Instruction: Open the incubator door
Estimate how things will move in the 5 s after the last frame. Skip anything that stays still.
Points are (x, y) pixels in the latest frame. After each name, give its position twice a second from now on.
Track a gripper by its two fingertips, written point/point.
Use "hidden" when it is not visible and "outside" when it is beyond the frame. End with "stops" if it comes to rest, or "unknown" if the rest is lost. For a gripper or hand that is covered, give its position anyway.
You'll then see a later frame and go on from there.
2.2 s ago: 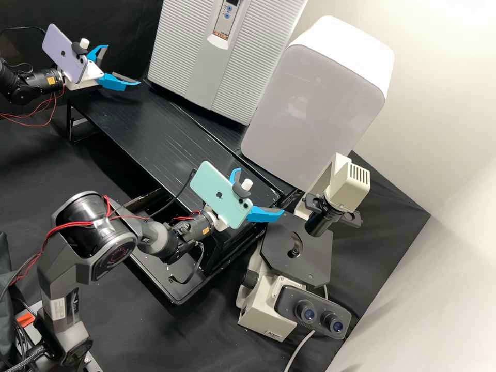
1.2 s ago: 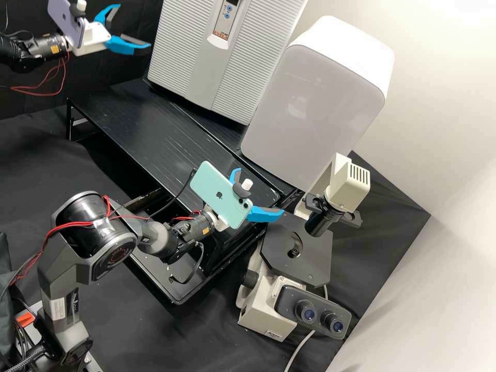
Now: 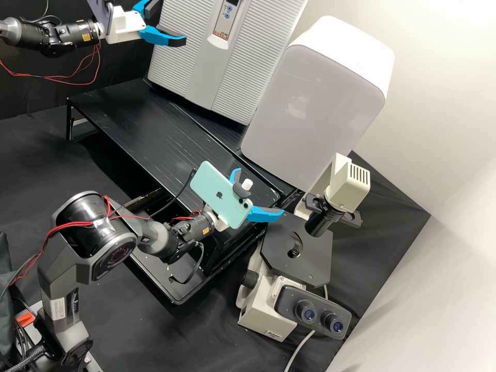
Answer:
left gripper: (163, 0)/(187, 38) (163, 0)/(187, 41) (163, 1)/(187, 42) (163, 1)/(187, 43) (163, 2)/(187, 44) (162, 2)/(185, 44) (161, 1)/(185, 42) (163, 0)/(187, 37) (165, 0)/(188, 30) (165, 0)/(188, 23) (164, 0)/(184, 16)

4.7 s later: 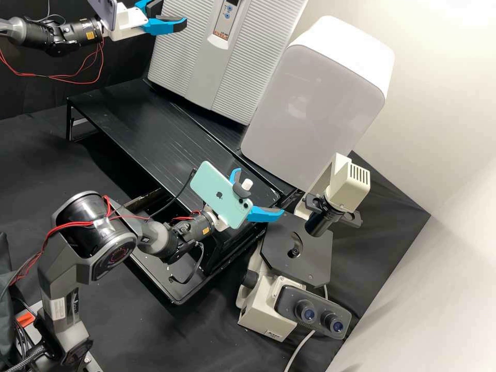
left gripper: (164, 0)/(187, 20) (164, 0)/(183, 14) (163, 0)/(179, 14) (159, 8)/(171, 21) (156, 18)/(164, 30) (153, 31)/(155, 39) (146, 37)/(146, 41) (131, 29)/(131, 32) (118, 18)/(119, 21) (139, 27)/(140, 30) (154, 37)/(155, 40)

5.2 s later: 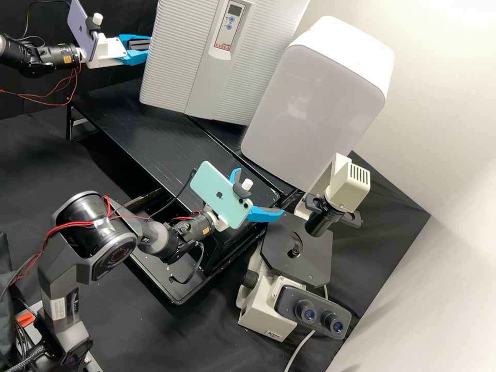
white ribbed incubator door: (219, 54) (222, 59) (234, 67) (250, 81) stops
left gripper: (157, 40)/(158, 44) (165, 60)/(165, 64) (184, 73)/(184, 77) (188, 77)/(188, 80) (187, 67)/(187, 71) (195, 77)/(195, 80) (217, 91)/(216, 95) (222, 89)/(221, 93) (231, 95)/(230, 99) (211, 79)/(211, 82) (191, 62)/(191, 65)

